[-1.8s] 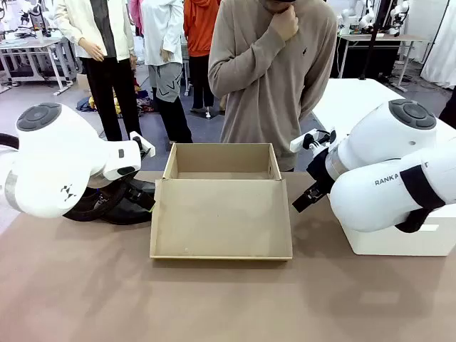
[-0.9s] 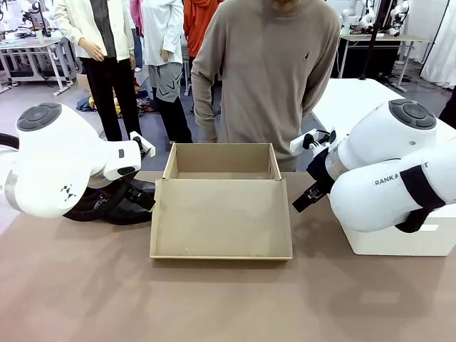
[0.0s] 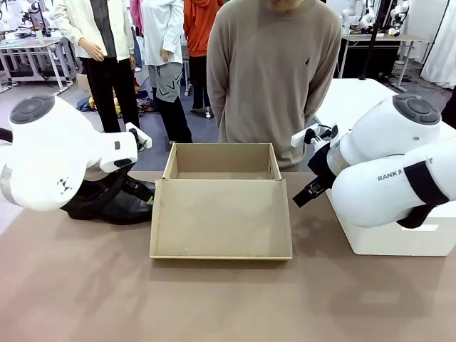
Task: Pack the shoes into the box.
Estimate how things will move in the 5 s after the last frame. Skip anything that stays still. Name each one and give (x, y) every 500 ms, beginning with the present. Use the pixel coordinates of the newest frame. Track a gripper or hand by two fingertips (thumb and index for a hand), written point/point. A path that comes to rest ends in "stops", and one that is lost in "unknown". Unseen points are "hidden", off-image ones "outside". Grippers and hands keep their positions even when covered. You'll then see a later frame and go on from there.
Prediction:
white tissue paper: hidden (388, 178) (388, 178) (388, 178) (388, 178) (388, 178) (388, 178) (388, 178) (370, 144) (325, 103) (274, 63)
hand on the left: outside outside outside outside outside outside outside (274, 123)/(271, 133) (327, 115)/(336, 127) (290, 79)/(301, 87) (227, 37)/(237, 40)
hand on the right: outside outside outside outside outside (316, 157)/(321, 162) (342, 153)/(355, 163) (350, 171)/(366, 169) (346, 118)/(355, 114) (328, 96)/(330, 91) (308, 87)/(302, 80)
robot's left gripper: (149, 199)/(125, 185) (144, 178)/(120, 162) (125, 166)/(112, 145) (105, 159)/(99, 136) (100, 157)/(97, 136) (100, 155)/(96, 135) (100, 155)/(96, 135) (97, 152)/(93, 131) (80, 147)/(82, 125) (60, 145)/(73, 123) (65, 136)/(78, 117)
robot's right gripper: (320, 185)/(297, 202) (320, 162)/(297, 180) (335, 148)/(322, 168) (346, 147)/(339, 166) (348, 144)/(344, 163) stops

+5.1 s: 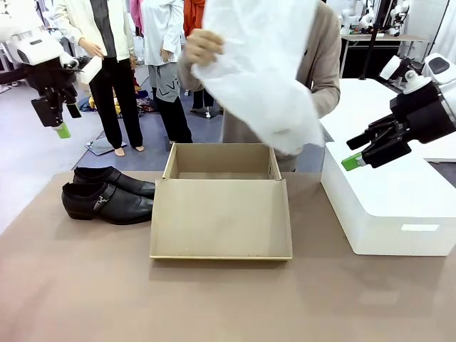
white tissue paper: (261, 66) (251, 103) (241, 140) (233, 164) (229, 173) (226, 179) (224, 191) (222, 195) (221, 200) stops
hand on the left: (214, 39)/(223, 42) (211, 60)/(220, 65) (208, 81)/(218, 88) (202, 109)/(207, 116) (195, 135)/(193, 144) (193, 139)/(189, 148) (195, 152)/(191, 164) (195, 157)/(190, 170) (203, 164)/(193, 178) (218, 182)/(202, 207) (212, 219)/(201, 246)
hand on the right: (296, 93)/(289, 85) (284, 105)/(279, 104) (272, 117)/(268, 122) (265, 131)/(263, 141) (267, 140)/(269, 151) (255, 127)/(268, 137) (264, 130)/(264, 140) (263, 137)/(266, 145) (256, 144)/(261, 151) (246, 180)/(244, 203) (219, 196)/(224, 229)
robot's left gripper: (66, 136)/(78, 118) (68, 135)/(80, 116) (67, 135)/(79, 116) (78, 130)/(89, 112) (88, 144)/(97, 127) (89, 157)/(97, 141) (90, 155)/(98, 140) (90, 160)/(98, 144) (95, 163)/(102, 148) (97, 166)/(103, 151) (97, 170)/(104, 155)

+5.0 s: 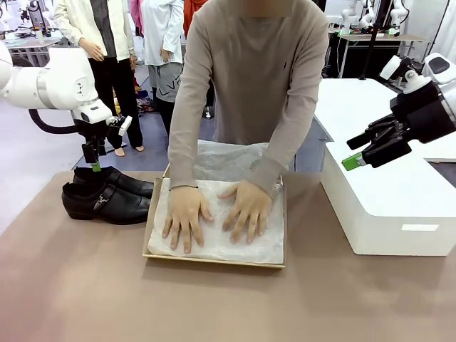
black leather shoe: (114, 184) (114, 184) (114, 184) (114, 184) (114, 184) (114, 182) (109, 172) (102, 160) (98, 141) (106, 131) (115, 130)
hand on the left: (212, 219)/(201, 246) (207, 191)/(197, 205) (223, 182)/(212, 192) (223, 162)/(216, 178) (204, 150)/(203, 162) (223, 113)/(220, 122) (221, 125)/(217, 134) (211, 151)/(207, 161) outside outside outside
hand on the right: (219, 196)/(224, 229) (231, 177)/(238, 203) (244, 155)/(244, 179) (247, 150)/(243, 166) (242, 148)/(239, 159) (282, 121)/(286, 134) (294, 133)/(297, 144) (296, 156)/(295, 165) outside outside outside
robot's left gripper: (97, 170)/(104, 155) (97, 173)/(104, 159) (97, 178)/(104, 165) (96, 179)/(104, 167) (99, 178)/(103, 172) (100, 176)/(101, 175) (97, 172)/(98, 172) (85, 152)/(85, 152) (80, 132)/(80, 132) (89, 122)/(89, 122) (99, 122)/(99, 121)

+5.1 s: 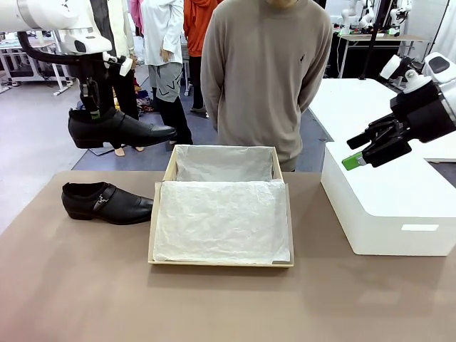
black leather shoe: (117, 130) (122, 133) (154, 129) (187, 135) (204, 140) (214, 147) (219, 155) (220, 161) (218, 166) (216, 172) (214, 177)
robot's left gripper: (98, 122)/(98, 122) (103, 125)/(103, 125) (134, 120)/(134, 120) (165, 126)/(165, 126) (185, 130)/(185, 129) (194, 139)/(194, 138) (200, 144)/(200, 144) (201, 151)/(201, 151) (200, 156)/(200, 155) (200, 161)/(200, 161) (200, 162)/(200, 158)

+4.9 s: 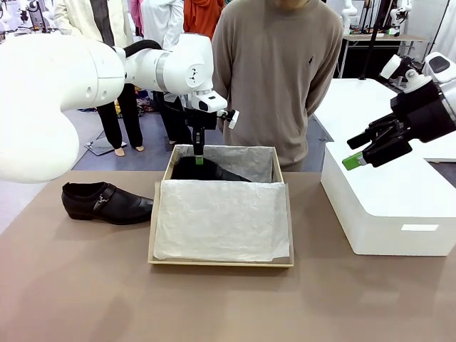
black leather shoe: (214, 177) (214, 178) (214, 179) (214, 179) (214, 179) (214, 179) (214, 179) (215, 179) (219, 166) (221, 169) (222, 171)
hand on the left: outside outside outside outside (217, 148)/(212, 157) (231, 133)/(225, 146) (209, 147)/(203, 158) (199, 175)/(195, 185) (203, 162)/(197, 179) (194, 156)/(185, 171) (185, 149)/(173, 164)
hand on the right: outside outside outside outside (298, 172)/(302, 181) (288, 157)/(291, 164) (252, 143)/(255, 153) (240, 173)/(237, 185) (247, 164)/(243, 177) (249, 153)/(251, 163) (252, 143)/(259, 149)
robot's left gripper: (200, 162)/(201, 159) (195, 155)/(196, 145) (189, 148)/(190, 136) (192, 150)/(193, 138) (191, 150)/(193, 138) (167, 139)/(171, 127) (124, 140)/(136, 126) (101, 159)/(116, 143) (104, 158)/(118, 142) (103, 158)/(118, 142) (96, 158)/(111, 142)

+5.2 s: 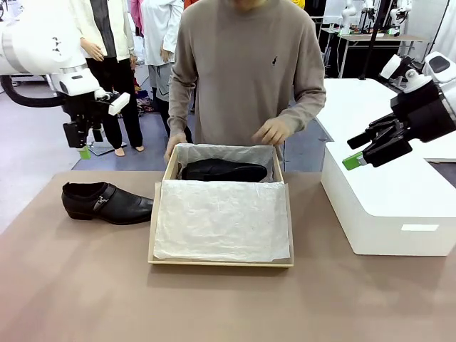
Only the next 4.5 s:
hand on the left: (181, 147)/(169, 161) (187, 140)/(179, 147) (176, 145)/(179, 148) (202, 168)/(194, 176) (214, 170)/(203, 179) (216, 157)/(209, 166) (218, 147)/(213, 155) outside outside outside
hand on the right: (254, 138)/(262, 143) (261, 144)/(272, 153) (269, 140)/(272, 148) (242, 161)/(250, 173) (249, 168)/(258, 180) (279, 166)/(285, 175) (304, 165)/(306, 170) outside outside outside
robot's left gripper: (85, 157)/(99, 141) (76, 165)/(87, 148) (78, 172)/(88, 155) (78, 170)/(88, 154) (80, 179)/(90, 163) (84, 188)/(93, 173) (87, 187)/(95, 172) (89, 190)/(97, 175) (88, 197)/(97, 183) (89, 199)/(97, 186)

